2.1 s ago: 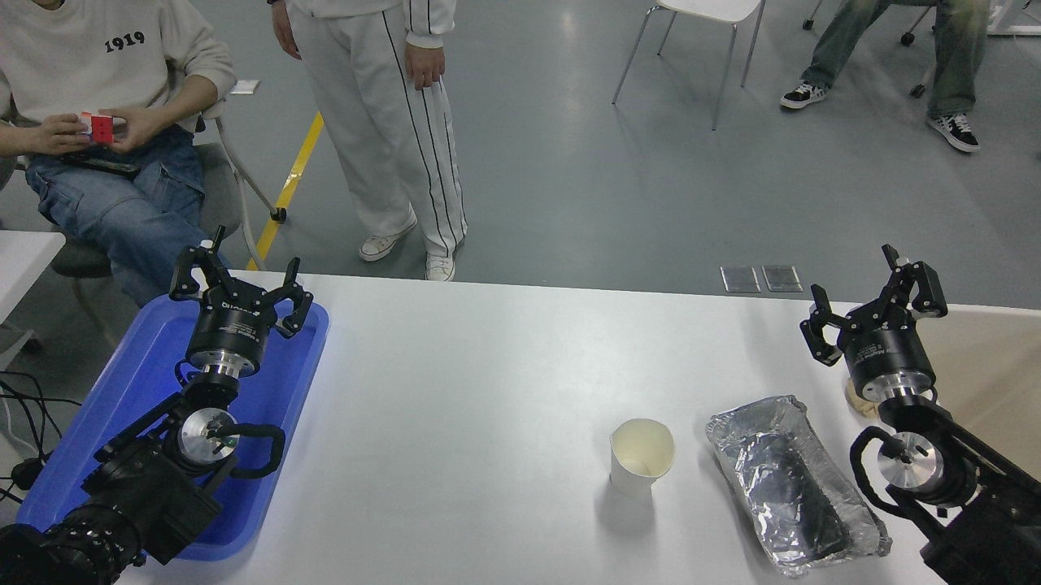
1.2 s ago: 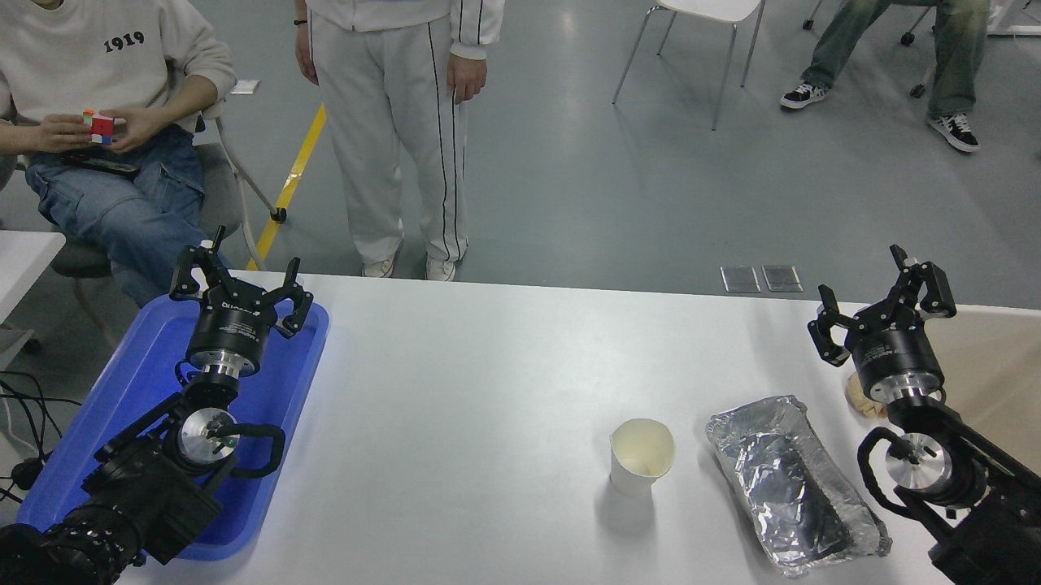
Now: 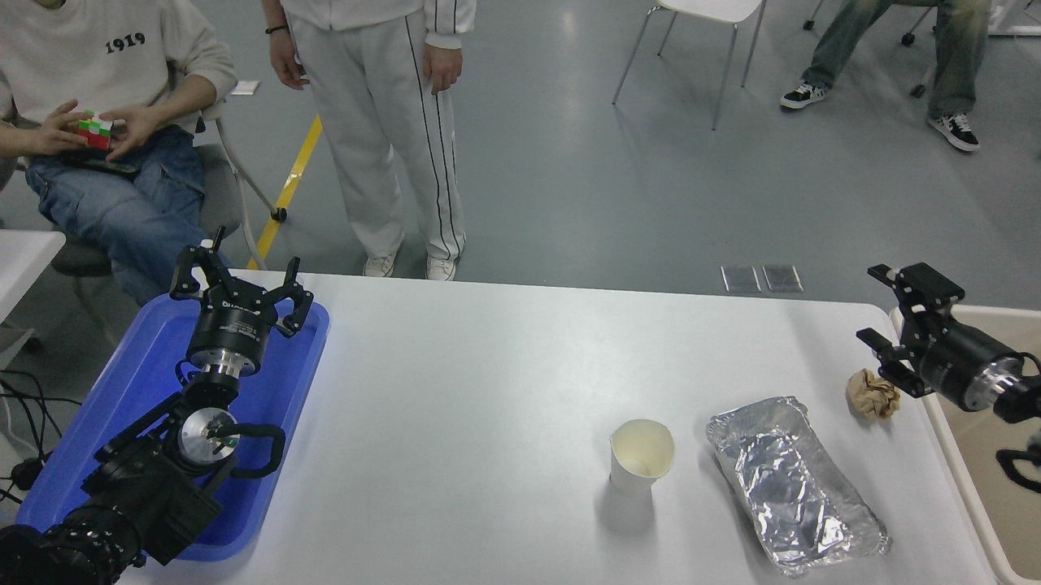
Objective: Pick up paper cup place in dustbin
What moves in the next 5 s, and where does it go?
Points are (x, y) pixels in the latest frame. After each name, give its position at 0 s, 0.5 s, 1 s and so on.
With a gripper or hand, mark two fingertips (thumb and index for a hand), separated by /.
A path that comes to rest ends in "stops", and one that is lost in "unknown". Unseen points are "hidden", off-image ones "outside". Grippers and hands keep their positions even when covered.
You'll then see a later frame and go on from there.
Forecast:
Rubik's cube: (99, 132) (98, 124) (94, 122) (95, 119) (96, 125) (114, 153) (113, 150) (102, 132) stops
seated person's left hand: (75, 102)/(91, 115) (72, 112)/(80, 122) (73, 112)/(81, 101) (76, 117)/(87, 127) (70, 116)/(80, 131) (92, 144)/(106, 164) (94, 138)/(106, 158) (81, 121)/(91, 134) (75, 113)/(85, 129) (72, 107)/(83, 116) (82, 121)/(92, 132)
seated person's right hand: (101, 117)/(109, 158) (102, 109)/(109, 142) (102, 107)/(106, 149) (106, 106)/(97, 134) (101, 109)/(100, 145) (116, 138)/(128, 171) (116, 133)/(124, 167) (108, 116)/(106, 148) (108, 114)/(96, 142) (103, 106)/(97, 141) (110, 113)/(104, 141)
standing person's left hand: (304, 76)/(301, 89) (296, 73)/(296, 88) (294, 70)/(296, 85) (297, 71)/(300, 84) (298, 75)/(301, 88) (293, 76)/(293, 91) (293, 76)/(293, 91) (294, 73)/(292, 87) (254, 60)/(256, 79) (182, 40)/(202, 64) (191, 51)/(223, 60)
robot's right gripper: (867, 274)/(857, 331) (852, 288)/(875, 344) (827, 343)/(892, 373) (845, 302)/(933, 304) (814, 289)/(907, 275) (789, 298)/(879, 281) (718, 337)/(799, 321) (685, 393)/(755, 377) (647, 437)/(712, 422) (644, 452)/(694, 439) (665, 461)/(665, 461)

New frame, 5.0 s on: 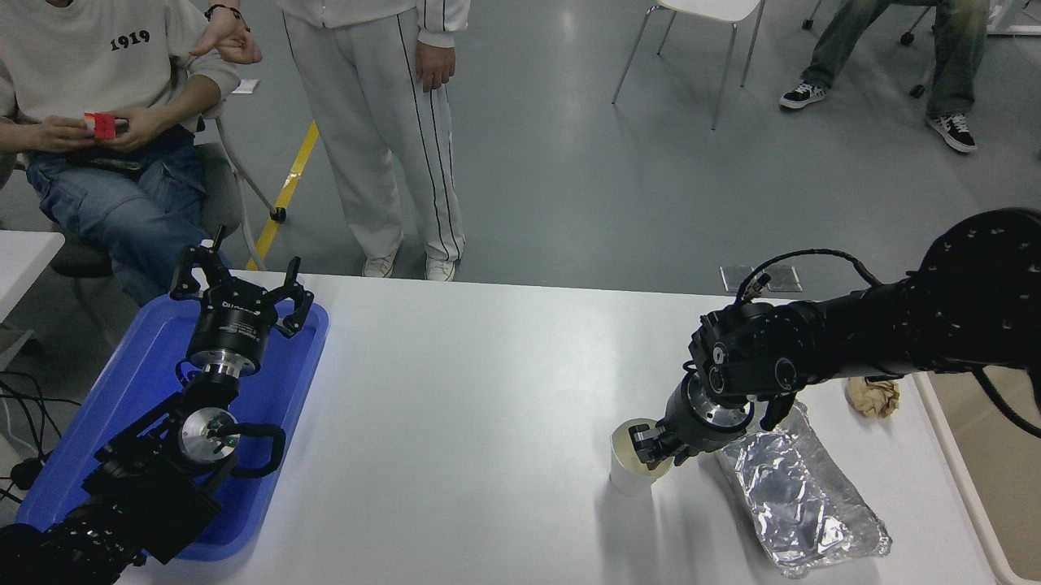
white paper cup: (641, 455) (651, 458) (701, 409) (752, 311) (774, 266) (828, 255) (955, 281) hidden hidden hidden hidden
standing person's left hand: (192, 52)/(224, 60) (181, 51)/(217, 73) (202, 71)/(224, 112) (282, 92)/(268, 108) (274, 94)/(245, 114) (269, 83)/(256, 94) (300, 79)/(290, 91) (329, 63)/(315, 74) (368, 60)/(353, 70) stops
standing person's right hand: (418, 76)/(426, 91) (420, 73)/(428, 88) (423, 73)/(431, 87) (423, 71)/(431, 86) (423, 72)/(431, 86) (422, 74)/(429, 88) (410, 78)/(413, 91) outside (294, 5)/(298, 21) stops
robot's right gripper: (666, 462)/(666, 462) (668, 461)/(668, 461) (730, 421)/(730, 421) (787, 307)/(787, 307) (805, 260)/(805, 260) (851, 251)/(851, 251) (1014, 292)/(1014, 292) outside outside outside outside

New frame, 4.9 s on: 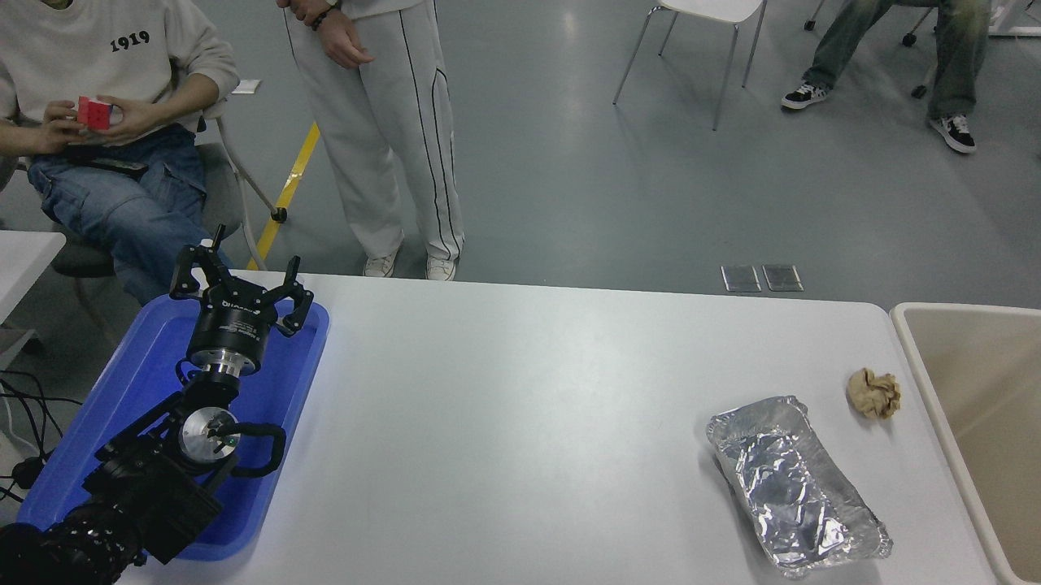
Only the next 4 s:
Rubik's cube: (96, 114) (114, 143) (101, 135) (98, 136) (92, 131) stops
seated person's left hand: (72, 104)/(80, 127) (91, 131)/(104, 148) (82, 125)/(93, 138) (76, 123)/(86, 141) (87, 114)/(82, 135) (68, 117)/(78, 135) (75, 120)/(91, 135) (72, 128)/(91, 147) (70, 126)/(90, 145)
seated person's right hand: (102, 98)/(94, 135) (112, 130)/(122, 162) (106, 116)/(109, 151) (109, 119)/(110, 157) (103, 113)/(108, 152) (106, 113)/(110, 144) (104, 117)/(109, 148) stops
standing person's left hand: (369, 58)/(356, 68) (372, 58)/(358, 68) (372, 60)/(358, 70) (370, 64)/(356, 73) (371, 65)/(356, 75) (367, 68)/(354, 78) (344, 73)/(340, 84) (288, 62)/(278, 78) (292, 56)/(279, 70)
standing person's right hand: (286, 3)/(293, 16) (286, 5)/(294, 18) (285, 6)/(293, 19) (281, 7)/(291, 21) (281, 8)/(291, 23) (285, 12)/(296, 28) (309, 27)/(314, 47) (377, 81)/(382, 94) (404, 91)/(408, 104)
robot's right gripper: outside outside outside outside outside (1032, 419)/outside (1003, 401)/outside (934, 371)/(1035, 378) (866, 334)/(964, 320)

